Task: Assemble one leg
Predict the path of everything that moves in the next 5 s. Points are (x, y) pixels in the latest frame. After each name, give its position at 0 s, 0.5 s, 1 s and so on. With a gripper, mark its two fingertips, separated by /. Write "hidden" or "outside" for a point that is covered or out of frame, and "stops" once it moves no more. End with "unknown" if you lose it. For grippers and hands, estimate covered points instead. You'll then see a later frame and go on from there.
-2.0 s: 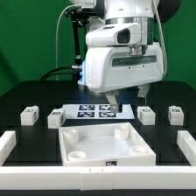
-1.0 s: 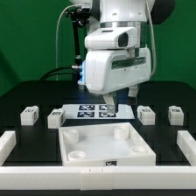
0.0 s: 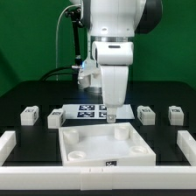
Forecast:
white square tabletop: (105, 146) (105, 146) (105, 146) (107, 146) (109, 145) (112, 145) (140, 146) (147, 149) (148, 151) stops
gripper: (110, 122)/(107, 112) (104, 134)/(99, 122) (106, 136)/(102, 124) (104, 131)/(103, 129) (103, 131)/(103, 130) (119, 131)/(119, 130) (144, 131)/(144, 130) (149, 137)/(148, 135) (149, 138)/(148, 134) (150, 143)/(146, 130) (151, 137)/(147, 125)

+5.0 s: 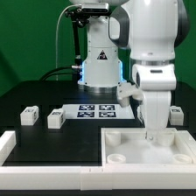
gripper: (151, 137)/(147, 125) (152, 128)/(150, 117) (142, 126)/(154, 117) (144, 121)/(170, 117) (166, 117)/(193, 114) (173, 116)/outside (163, 112)/(188, 111) (159, 115)/(184, 116) (163, 114)/(188, 115) (168, 117)/(182, 117) (170, 117)/(182, 117)

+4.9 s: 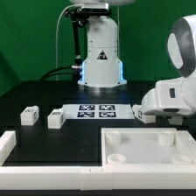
white table leg with tags: (175, 115) (174, 106) (176, 96) (176, 91) (172, 92) (169, 93) (175, 95) (176, 96) (178, 107) (178, 110) (182, 116)
gripper: (170, 117)/(182, 117) (169, 107)/(181, 107) (169, 88)/(181, 88) (173, 92)/(186, 91) (160, 86)/(174, 85) (160, 86)/(175, 84) (168, 86)/(182, 85) (168, 87)/(182, 86) (169, 95)/(184, 95) (169, 99)/(184, 99) (169, 104)/(185, 104)

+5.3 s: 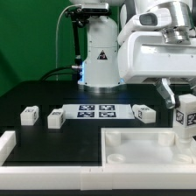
white table leg with tags: (186, 120) (182, 131) (182, 136) (181, 138) (180, 138) (180, 138) (180, 138) (180, 138) (180, 138) (182, 138) (185, 138)
gripper: (178, 107)/(194, 107) (173, 119)/(188, 118) (173, 126)/(188, 125) (172, 126)/(188, 125) (163, 127)/(194, 125) (163, 127)/(194, 125) (166, 128)/outside (168, 128)/outside (167, 132)/outside (168, 135)/outside (179, 132)/(193, 128)

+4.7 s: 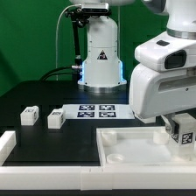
white table leg with tags: (183, 138) (186, 138) (187, 137) (186, 137) (186, 137) (186, 137) (186, 137) (186, 137) (185, 137) (183, 137) (181, 137)
gripper: (177, 132)/outside (179, 131)/(193, 128) (178, 130)/(194, 129) (180, 127)/(194, 133) (182, 127)/(194, 135) (166, 127)/outside (168, 132)/outside (177, 133)/outside (178, 132)/(194, 133) (178, 130)/(193, 136) (181, 130)/(194, 137)

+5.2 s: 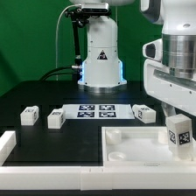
white table leg with tags: (180, 137) (180, 137) (180, 137) (183, 137) (184, 138) (184, 138) (184, 138) (183, 138) stops
gripper: (175, 127)/outside (166, 131)/outside (165, 135)/outside (173, 135)/outside (176, 134)/(193, 134) (176, 132)/(192, 137) (178, 131)/(192, 138) (164, 132)/outside (167, 135)/outside (166, 137)/outside (175, 136)/(191, 134)

